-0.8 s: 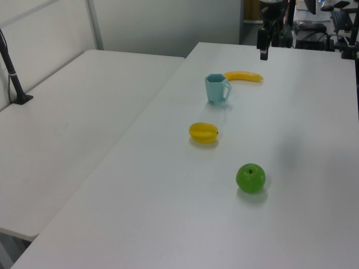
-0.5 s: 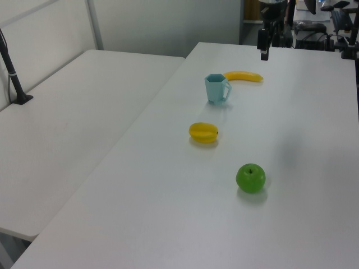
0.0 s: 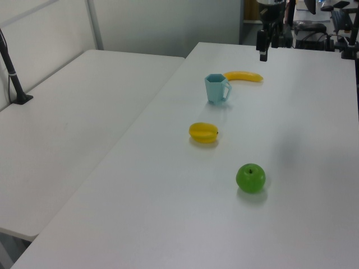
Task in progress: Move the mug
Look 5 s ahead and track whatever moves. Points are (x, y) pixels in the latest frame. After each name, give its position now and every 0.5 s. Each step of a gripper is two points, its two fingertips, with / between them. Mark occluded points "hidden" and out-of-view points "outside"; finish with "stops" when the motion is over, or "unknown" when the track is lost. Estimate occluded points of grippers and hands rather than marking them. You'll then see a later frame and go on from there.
light blue hexagonal mug: (217, 89) (217, 89) (217, 89) (216, 88) (215, 88) (234, 89) (250, 98) (250, 112) (254, 114) stops
gripper: (274, 48)/(263, 60) (256, 58)/(244, 69) (239, 82)/(228, 91) (229, 92)/(223, 96) (226, 93)/(223, 95) (247, 88)/(244, 91) (271, 103)/(269, 107) (265, 113)/(263, 117) (275, 112)/(270, 124) (274, 74)/(266, 88) (282, 38)/(271, 51)

